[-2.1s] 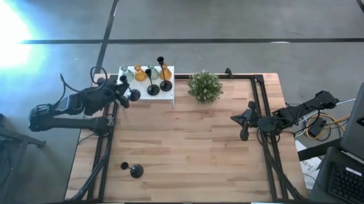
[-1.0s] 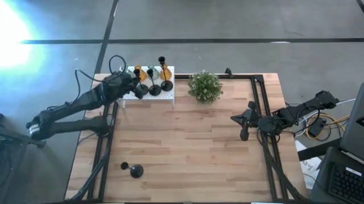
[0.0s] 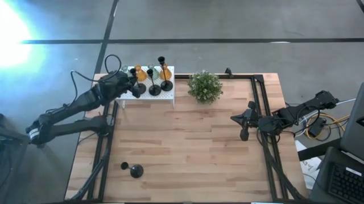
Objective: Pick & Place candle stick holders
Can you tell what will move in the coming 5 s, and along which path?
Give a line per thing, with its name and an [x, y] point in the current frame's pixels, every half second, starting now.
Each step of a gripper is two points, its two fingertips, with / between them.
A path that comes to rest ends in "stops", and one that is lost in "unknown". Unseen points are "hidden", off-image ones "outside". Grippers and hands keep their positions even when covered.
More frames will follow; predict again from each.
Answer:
robot's left gripper: [138, 77]/[139, 78] [137, 77]/[140, 79] [131, 79]/[137, 84] [128, 113]/[125, 120] [129, 128]/[125, 132] [137, 136]/[132, 140] [133, 150]/[129, 154] [129, 158]/[124, 161] [132, 165]/[127, 169] [133, 172]/[129, 175] [133, 173]/[132, 173]

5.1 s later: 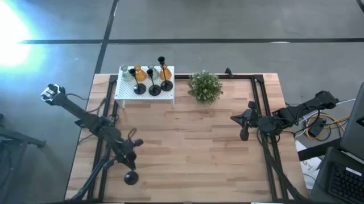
tall black candlestick holder: [130, 172] [132, 117] [124, 106] [117, 94] [111, 86] [114, 83] [120, 80] [120, 82] [118, 84] [118, 82] [121, 81]
robot's left gripper: [134, 171]/[133, 172] [133, 115]/[133, 115] [117, 86]/[117, 87] [112, 82]/[113, 82] [114, 80]/[115, 81] [120, 78]/[121, 78] [123, 74]/[124, 75] [118, 76]/[119, 76] [120, 78]/[120, 78] [119, 76]/[120, 77] [121, 74]/[122, 75]

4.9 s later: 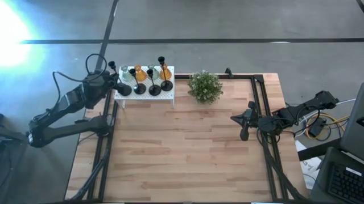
robot's left gripper: [120, 74]/[122, 75] [121, 75]/[123, 75] [118, 74]/[125, 77] [108, 79]/[114, 82] [128, 88]/[127, 91] [158, 91]/[158, 92] [169, 90]/[169, 91] [164, 105]/[163, 106] [151, 117]/[151, 119] [144, 124]/[143, 125] [142, 127]/[142, 128]

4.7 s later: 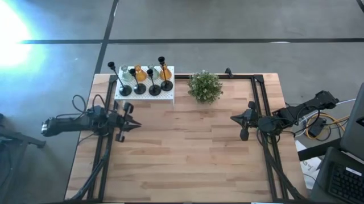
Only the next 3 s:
robot's right gripper: [231, 117]/[231, 117] [231, 117]/[231, 117] [231, 117]/[231, 117] [232, 116]/[232, 116] [235, 108]/[235, 108] stops

